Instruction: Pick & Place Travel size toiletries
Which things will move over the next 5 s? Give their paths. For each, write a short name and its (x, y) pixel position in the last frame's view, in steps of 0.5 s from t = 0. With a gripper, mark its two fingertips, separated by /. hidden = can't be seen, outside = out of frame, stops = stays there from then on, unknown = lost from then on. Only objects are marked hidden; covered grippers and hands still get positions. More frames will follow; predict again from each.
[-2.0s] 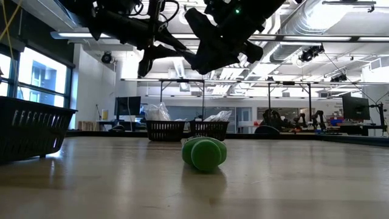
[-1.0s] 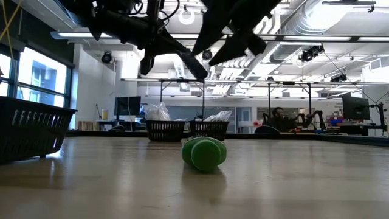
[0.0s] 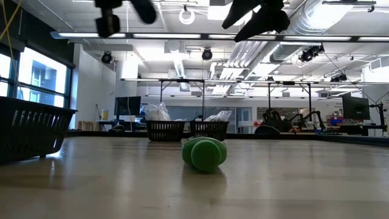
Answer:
robot's left gripper: outside outside outside outside outside outside outside outside (72, 15)/(71, 14) (92, 40)/(92, 39) (86, 55)/(86, 54)
robot's right gripper: (225, 28)/(236, 40) (224, 39)/(236, 47) (224, 45)/(236, 52) (224, 48)/(236, 54) (222, 52)/(234, 57) (221, 56)/(233, 61) (220, 56)/(231, 61) (219, 54)/(230, 62) (219, 46)/(230, 57) (216, 45)/(231, 57) (210, 37)/(226, 52)

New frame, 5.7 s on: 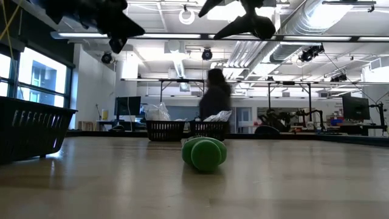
green travel-size bottle: (204, 153) (204, 153) (204, 153) (204, 153) (204, 153) (204, 153) (204, 153) (204, 153) (204, 153) (200, 153) (181, 151)
robot's left gripper: (143, 33)/(143, 33) (147, 24)/(147, 23) (143, 32)/(143, 32) (141, 37)/(141, 36) (138, 41)/(138, 41) (138, 41)/(138, 41) (135, 37)/(135, 36) (136, 37)/(136, 36) (136, 43)/(136, 42) stops
robot's right gripper: (201, 17)/(215, 37) (193, 13)/(207, 35) outside/(175, 23) (169, 23)/(191, 59) (179, 60)/(217, 107) (184, 94)/(218, 124) (184, 95)/(212, 117) (200, 68)/(219, 88) (203, 88)/(203, 88) (211, 130)/(211, 130) (198, 154)/(198, 154)

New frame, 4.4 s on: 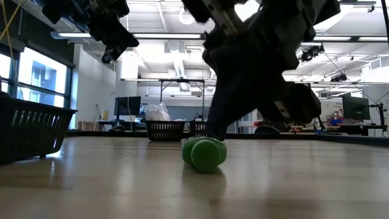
green travel-size bottle: (204, 153) (185, 151) (166, 149) stops
robot's left gripper: (138, 44)/(137, 44) (137, 44)/(137, 44) (138, 45)/(137, 44) (135, 48)/(134, 48) (132, 44)/(131, 44) (136, 49)/(136, 49) (153, 46)/(153, 46) (167, 55)/(167, 55) (185, 79)/(172, 74) (176, 104)/(136, 91) (189, 135)/(148, 132)
robot's right gripper: (209, 126)/(209, 126) (202, 151)/(202, 152) (181, 142)/(181, 142) (189, 119)/(190, 119) (199, 32)/(199, 32) (231, 30)/(231, 30) (261, 35)/(261, 35) (266, 29)/(266, 29) (270, 35)/(270, 35) (272, 39)/(272, 39) (273, 42)/(273, 42)

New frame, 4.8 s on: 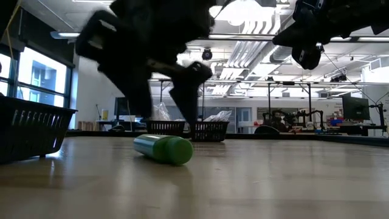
green travel-size bottle: (163, 149) (166, 148) (167, 148) (169, 148) (171, 147) (167, 139) (145, 98) (92, 76) (21, 72) (4, 68) (7, 66)
robot's left gripper: (184, 123)/(142, 116) (183, 153)/(142, 152) (181, 153)/(145, 153) (177, 153)/(149, 153) (174, 153)/(153, 153) (171, 149)/(153, 148) (156, 106)/(142, 98) (98, 88)/(81, 77) (31, 82)/(4, 67) (7, 80)/outside outside
robot's right gripper: (272, 41)/(272, 41) (273, 43)/(273, 44) (274, 45)/(274, 45) (274, 45)/(274, 45) (274, 45)/(274, 45) (275, 48)/(275, 48) (273, 48)/(273, 49) (271, 51)/(271, 51) stops

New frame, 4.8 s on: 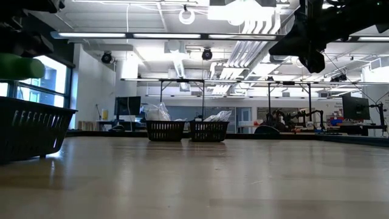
robot's left gripper: (3, 79)/outside outside (63, 40)/(52, 31) (162, 16)/(162, 15) (167, 21)/(167, 20) (168, 24)/(168, 23) (146, 24)/(146, 24) (115, 20)/(115, 20) (94, 21)/(94, 20) (84, 27)/(83, 26) (82, 24)/(81, 23)
robot's right gripper: (269, 52)/(269, 52) (269, 52)/(269, 52) (269, 52)/(269, 52) (269, 52)/(269, 52) (271, 56)/(271, 56) (270, 55)/(270, 55) (272, 37)/(272, 37) (286, 17)/(286, 17) (298, 10)/(298, 11) (305, 10)/(305, 10) (306, 9)/(306, 9)

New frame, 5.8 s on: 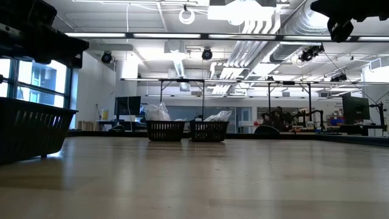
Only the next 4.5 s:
robot's right gripper: (310, 7)/(310, 7) outside/(323, 0) (322, 3)/(322, 3) (316, 4)/(316, 4) (304, 36)/(304, 36) (301, 57)/(301, 57) stops

